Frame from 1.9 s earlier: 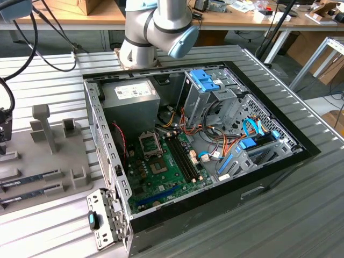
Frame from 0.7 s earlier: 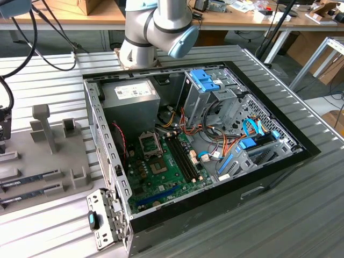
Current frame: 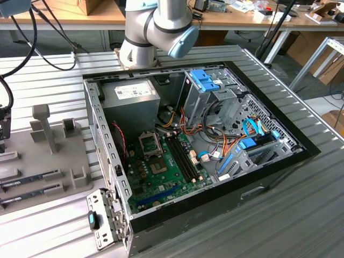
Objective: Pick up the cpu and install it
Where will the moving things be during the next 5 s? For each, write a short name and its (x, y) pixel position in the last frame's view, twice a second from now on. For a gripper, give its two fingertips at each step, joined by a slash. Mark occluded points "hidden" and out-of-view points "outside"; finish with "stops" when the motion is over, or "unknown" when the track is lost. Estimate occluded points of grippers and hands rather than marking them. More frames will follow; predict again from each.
gripper: (1, 151)/outside (1, 151)/outside (0, 150)/outside outside outside outside outside outside stops

